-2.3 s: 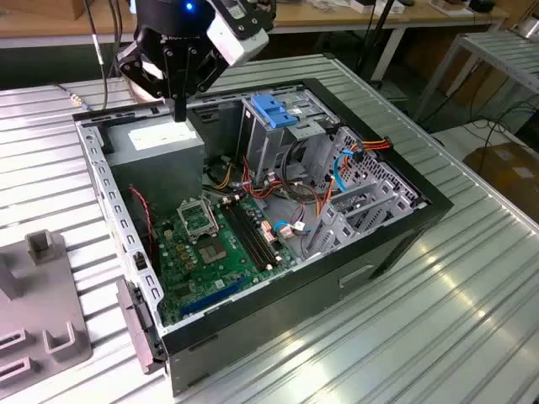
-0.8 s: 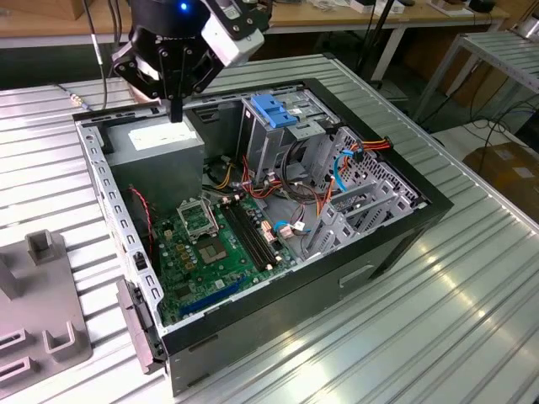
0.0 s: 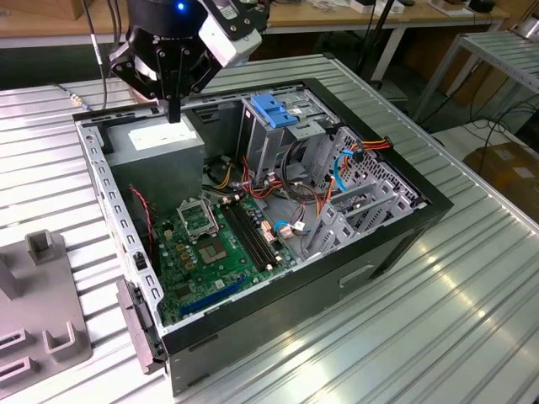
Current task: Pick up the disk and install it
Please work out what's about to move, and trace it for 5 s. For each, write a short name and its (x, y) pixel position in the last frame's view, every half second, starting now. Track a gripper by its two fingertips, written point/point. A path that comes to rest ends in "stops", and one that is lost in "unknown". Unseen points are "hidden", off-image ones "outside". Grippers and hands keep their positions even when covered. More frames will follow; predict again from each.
gripper: (178, 121)/(177, 121) (176, 122)/(176, 122) (175, 122)/(175, 122) (173, 122)/(173, 122) (169, 123)/(169, 123) (165, 124)/(165, 124) (163, 125)/(163, 125) (161, 125)/(161, 125) (158, 126)/(158, 126) (155, 126)/(155, 126) (151, 127)/(151, 127)

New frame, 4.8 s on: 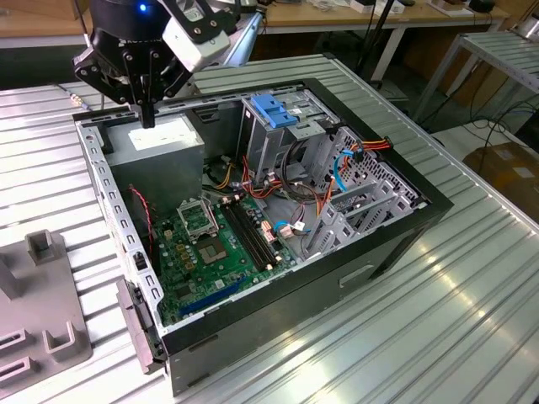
gripper: (152, 127)/(152, 127) (148, 128)/(148, 128) (144, 129)/(144, 129) (140, 130)/(140, 130) (136, 131)/(136, 131) (132, 132)/(131, 132) (128, 132)/(127, 132) (122, 134)/(122, 134) (117, 135)/(117, 135) (113, 136)/(113, 136) (108, 137)/(108, 137)

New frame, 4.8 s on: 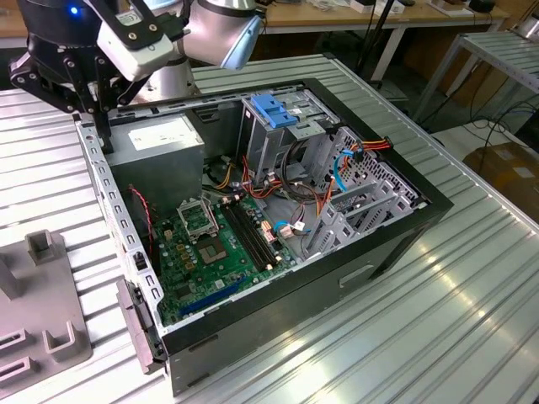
gripper: (110, 136)/(110, 136) (105, 138)/(105, 138) (99, 139)/(99, 139) (94, 140)/(94, 140) (89, 141)/(89, 141) (82, 143)/(82, 143) (77, 144)/(77, 144) (71, 145)/(71, 145) (65, 147)/(64, 147) (59, 147)/(59, 147) (55, 148)/(54, 148)

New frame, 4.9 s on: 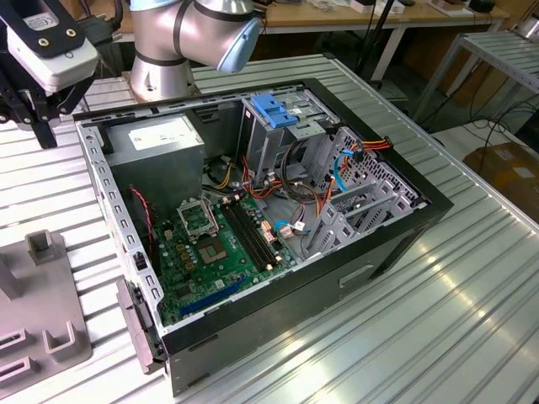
gripper: (56, 148)/(55, 148) (49, 149)/(49, 149) (42, 151)/(42, 151) (33, 153)/(33, 153) (24, 155)/(24, 155) (16, 156)/(15, 156) (6, 158)/(6, 158) outside outside outside outside

